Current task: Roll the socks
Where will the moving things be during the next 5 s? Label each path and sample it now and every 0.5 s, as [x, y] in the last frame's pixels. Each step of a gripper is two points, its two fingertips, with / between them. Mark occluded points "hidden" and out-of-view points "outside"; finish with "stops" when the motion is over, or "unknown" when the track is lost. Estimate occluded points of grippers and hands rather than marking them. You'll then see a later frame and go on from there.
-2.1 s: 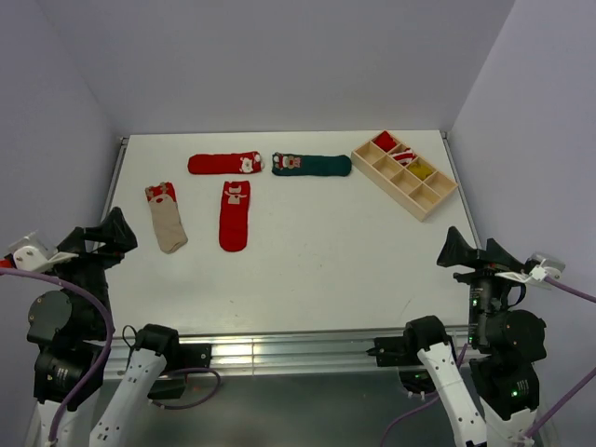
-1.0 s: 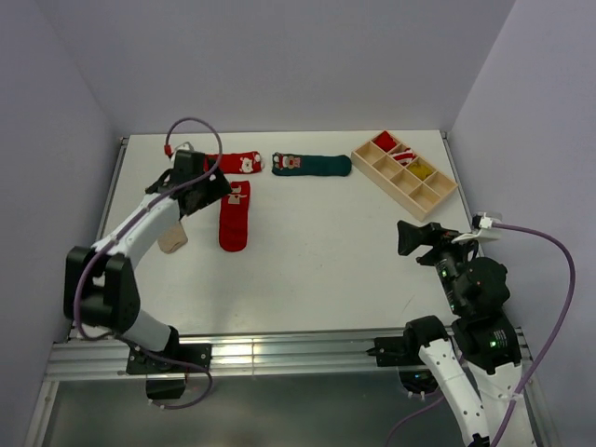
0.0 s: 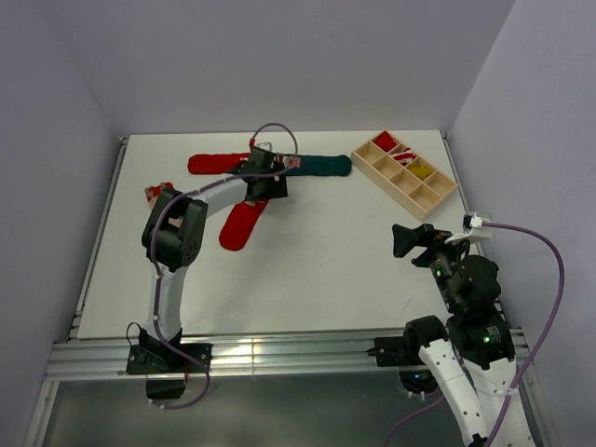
red sock with bear motif: [246, 219] [274, 255] [274, 254] [272, 250] [273, 242] [274, 235] stops
robot's left gripper: [261, 197]/[285, 195] [279, 235]/[307, 242] [235, 237]/[257, 228] [241, 231]/[260, 226] [255, 202]/[274, 199] [268, 217]/[294, 230] [274, 251]/[290, 268] [278, 259]/[289, 274] [281, 257]/[290, 271] [281, 256]/[290, 269] [285, 261]/[288, 267]
robot's right gripper: [395, 224]/[425, 228] [395, 224]/[425, 228] [392, 224]/[422, 227] [391, 224]/[421, 227] [390, 225]/[420, 228] [382, 226]/[411, 227] stops

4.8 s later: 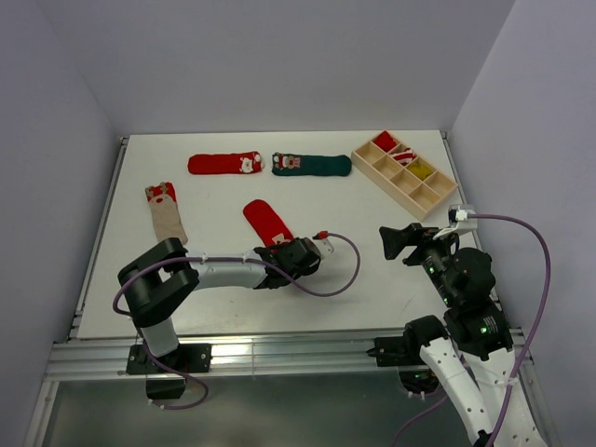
robot's left gripper: [282, 258]/[289, 269] [288, 265]/[288, 265] [300, 269]/[301, 269] [293, 260]/[293, 260] [293, 263]/[293, 263] [289, 263]/[290, 263] [290, 263]/[290, 263] [290, 264]/[290, 264] [290, 264]/[291, 264] [287, 263]/[291, 261] [281, 251]/[295, 252]
robot's right gripper: [382, 227]/[409, 226] [381, 227]/[409, 226] [374, 230]/[399, 227] [347, 243]/[363, 242] [320, 252]/[331, 252] [309, 259]/[315, 260] [301, 254]/[306, 256] [297, 250]/[302, 251] [293, 246]/[295, 247] stops

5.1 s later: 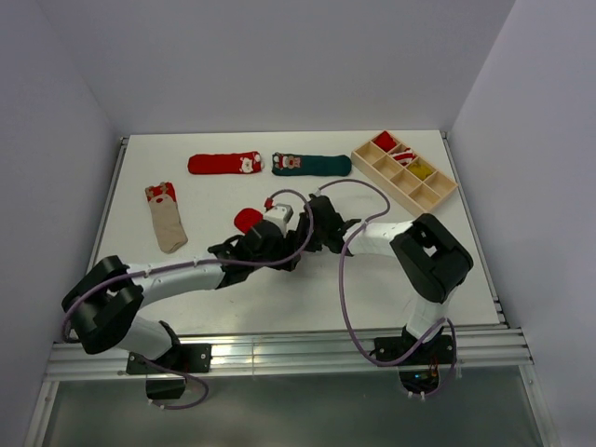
red sock with bear motif: [267, 237] [267, 236] [266, 236] [265, 237] [265, 237] [263, 236] [259, 235] [257, 240] [255, 245] stops
robot's left gripper: [283, 251]/[298, 256] [283, 259]/[295, 266] [284, 259]/[294, 266] [284, 257]/[294, 264] [286, 257]/[293, 262] [291, 262]/[291, 262] [290, 252]/[290, 252] [285, 255]/[285, 255] stops
robot's right gripper: [291, 246]/[292, 246] [289, 246]/[290, 246] [289, 246]/[290, 246] [288, 246]/[289, 246] [288, 246]/[289, 246] [290, 243]/[291, 243] [294, 232]/[301, 234] [296, 243]/[302, 245] [288, 244]/[295, 248] [283, 245]/[290, 248] [286, 249]/[286, 249]

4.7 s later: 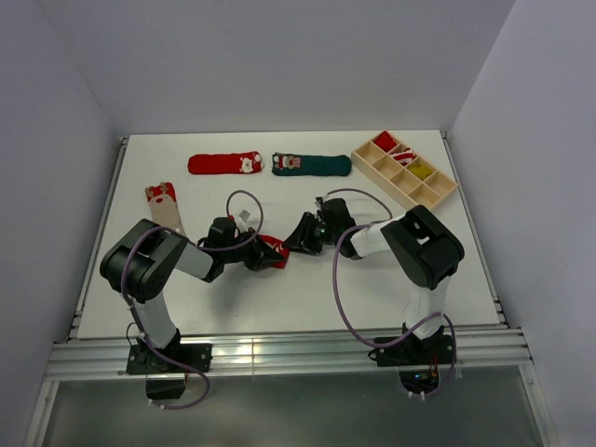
robot's left gripper: [284, 259]/[284, 259] [282, 261]/[285, 258] [279, 243]/[297, 243] [291, 259]/[307, 269] [291, 258]/[303, 268] [293, 259]/[303, 268] [289, 257]/[295, 263] [288, 261]/[288, 261] [301, 260]/[301, 260] [293, 257]/[293, 257] [289, 262]/[289, 262]
robot's right gripper: [283, 245]/[288, 248] [288, 249]/[288, 249] [300, 248]/[300, 248] [302, 249]/[302, 249] [301, 250]/[301, 250] [299, 250]/[299, 250] [297, 250]/[297, 250] [297, 250]/[297, 250] [301, 230]/[310, 234] [306, 237]/[315, 242] [298, 241]/[306, 246]

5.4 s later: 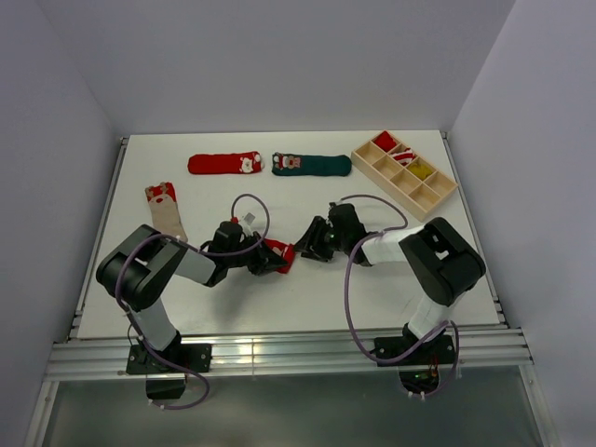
robot's left gripper: [287, 264]/[287, 264] [287, 264]/[287, 264] [287, 264]/[288, 264] [279, 255]/[293, 251] [284, 260]/[301, 265] [284, 256]/[298, 261] [289, 259]/[300, 264] [295, 262]/[296, 262] [286, 261]/[288, 261] [275, 261]/[277, 261] [273, 262]/[274, 261]
robot's right gripper: [292, 248]/[301, 254] [285, 248]/[293, 252] [291, 251]/[291, 251] [297, 248]/[297, 248] [298, 248]/[298, 248] [298, 249]/[298, 249] [298, 249]/[298, 249] [297, 248]/[297, 248] [292, 245]/[297, 247] [289, 233]/[296, 237] [277, 237]/[287, 241]

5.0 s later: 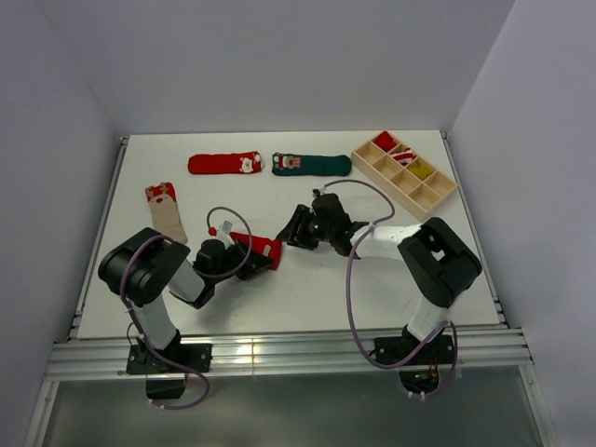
red sock with bear motif: [250, 250] [249, 250] [249, 251] [249, 252] [257, 247] stops
robot's left gripper: [273, 262]/[274, 261] [274, 263]/[275, 263] [274, 264]/[275, 263] [274, 264]/[275, 263] [275, 255]/[284, 251] [281, 254]/[298, 259] [286, 253]/[301, 260] [289, 258]/[299, 263] [289, 258]/[292, 259] [286, 257]/[291, 259] [281, 256]/[291, 261]
robot's right gripper: [277, 237]/[287, 242] [276, 247]/[285, 251] [273, 247]/[281, 251] [275, 249]/[275, 250] [285, 244]/[285, 244] [294, 245]/[294, 245] [294, 247]/[294, 247] stops

